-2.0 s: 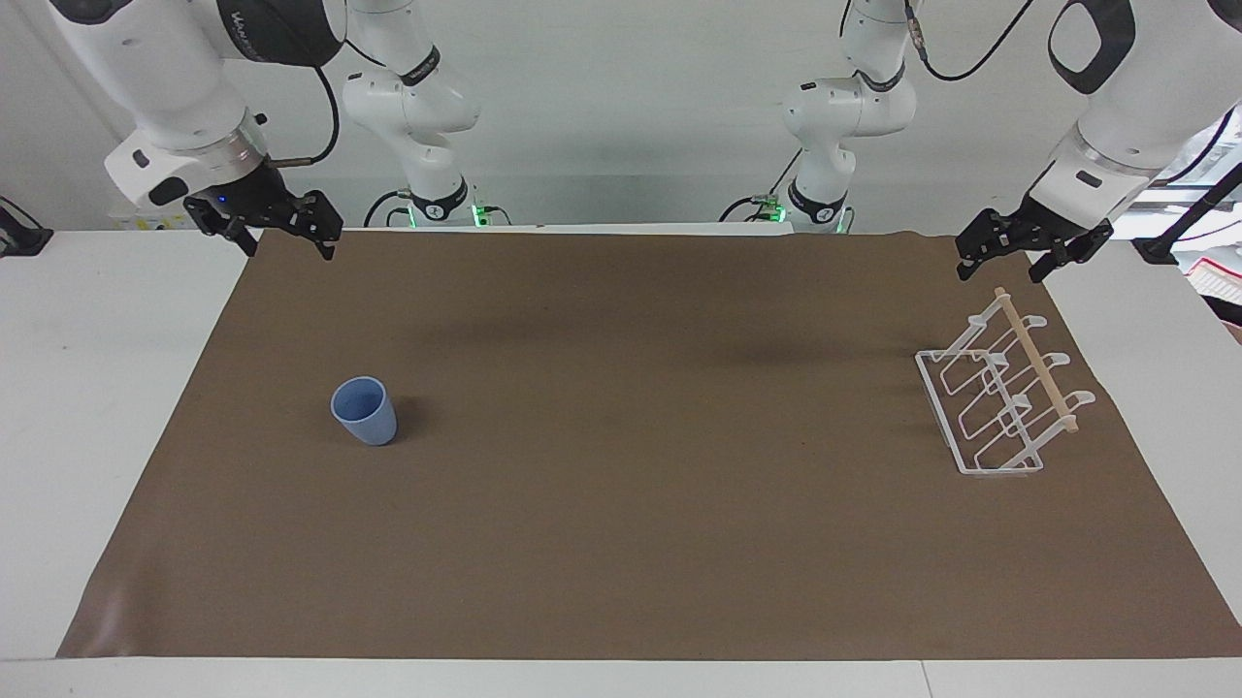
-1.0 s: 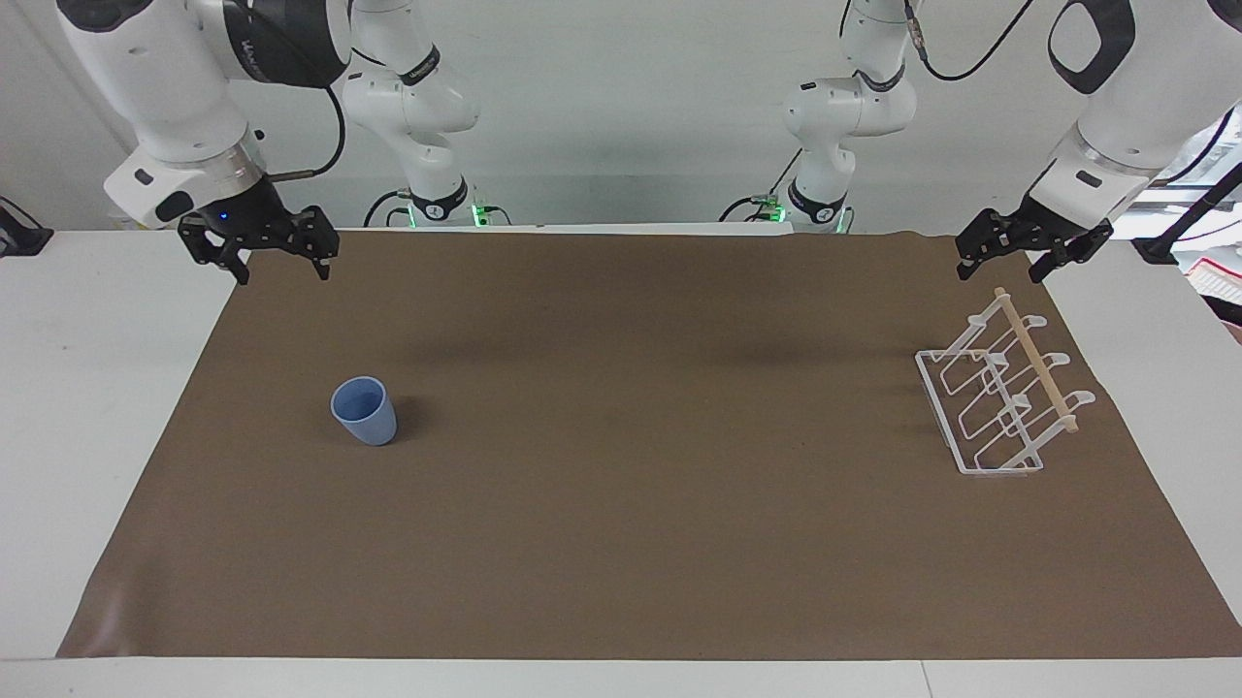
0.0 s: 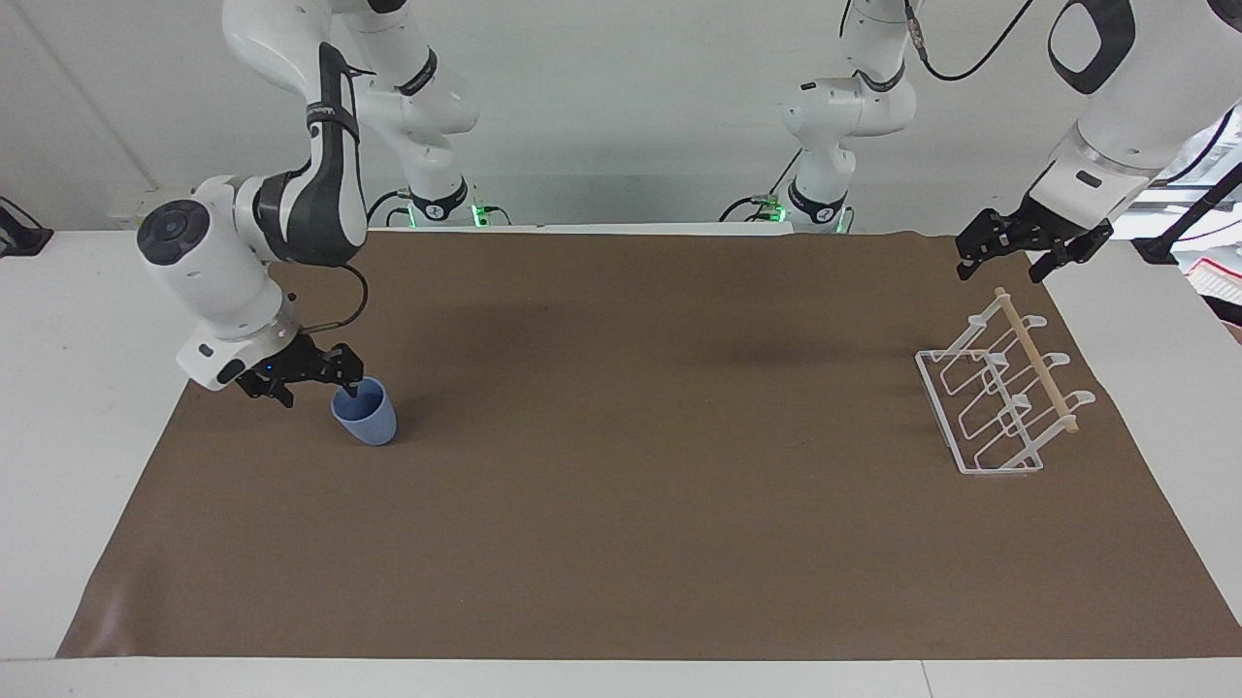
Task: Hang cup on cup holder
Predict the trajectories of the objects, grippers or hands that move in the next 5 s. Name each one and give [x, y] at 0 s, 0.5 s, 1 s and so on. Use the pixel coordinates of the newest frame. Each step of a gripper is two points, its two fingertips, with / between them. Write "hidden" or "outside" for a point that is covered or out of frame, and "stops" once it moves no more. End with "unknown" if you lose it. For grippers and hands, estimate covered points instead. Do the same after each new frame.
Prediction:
blue cup: [363, 411] [363, 411] [363, 411] [380, 398] [438, 375] [558, 338] [673, 319] [732, 301] [755, 288] stops
robot's left gripper: [968, 273]/[1034, 274] [968, 273]/[1034, 274] [967, 273]/[1034, 274] [973, 270]/[1038, 269] [958, 274]/[1013, 257] [891, 284]/[915, 240] [842, 289]/[840, 239] [835, 282]/[821, 228] [787, 304]/[774, 253] [771, 312]/[760, 262] [767, 312]/[759, 272]
robot's right gripper: [293, 401]/[352, 392] [308, 413]/[361, 401] [323, 420]/[351, 413] [342, 416]/[345, 415] [388, 393]/[392, 392] [553, 345]/[556, 344] [650, 333]/[652, 332] [733, 301]/[736, 300] [740, 295]/[742, 294] stops

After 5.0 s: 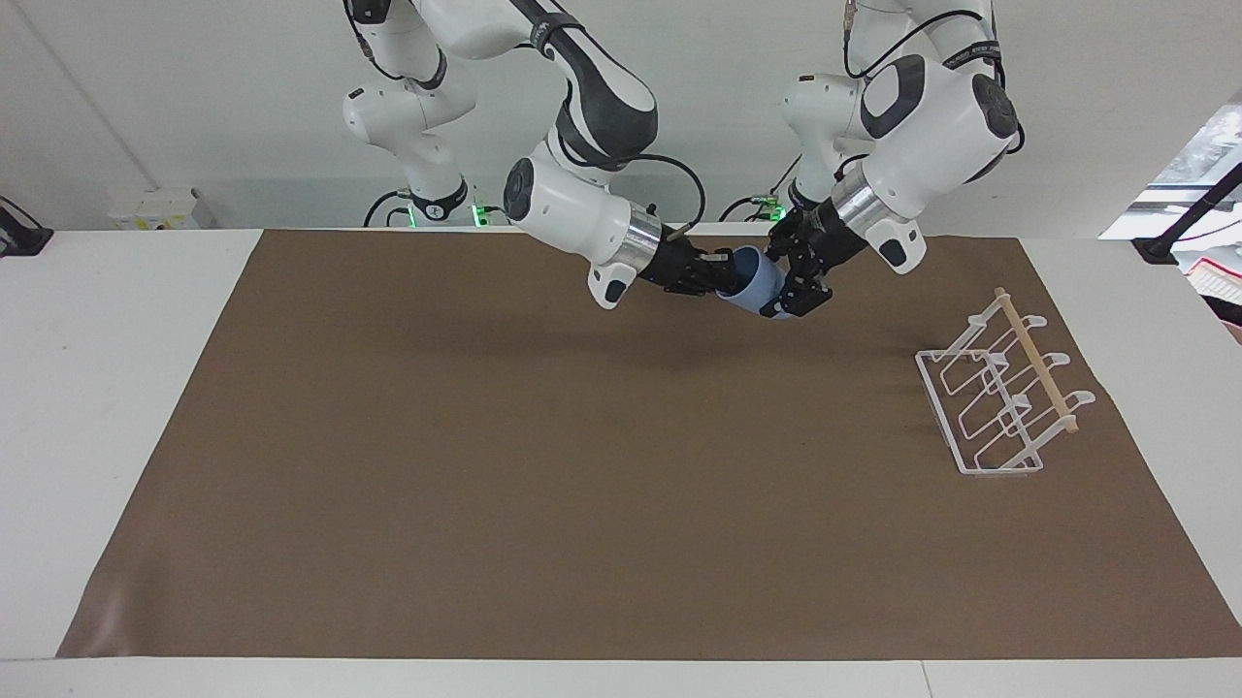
blue cup: [757, 283] [760, 283] [814, 298] [911, 322] [988, 353] [1047, 373] [1062, 379] [1049, 380] [1008, 403] [996, 417] [996, 417]
robot's left gripper: [767, 312]/[759, 272] [765, 311]/[759, 272] [821, 328]/[813, 290] [925, 337]/[930, 297] [990, 382]/[1003, 335] [1050, 404]/[1050, 352] [1072, 406]/[1062, 356] [1058, 406]/[1046, 358] [1054, 411]/[1039, 352] [1036, 409]/[1021, 351] [1034, 366]/[1050, 306]
robot's right gripper: [740, 293]/[742, 292] [733, 300]/[747, 296] [629, 335]/[670, 319] [444, 370]/[501, 368] [239, 276]/[314, 283] [278, 258]/[350, 260] [281, 242]/[351, 246] [269, 243]/[337, 250] stops

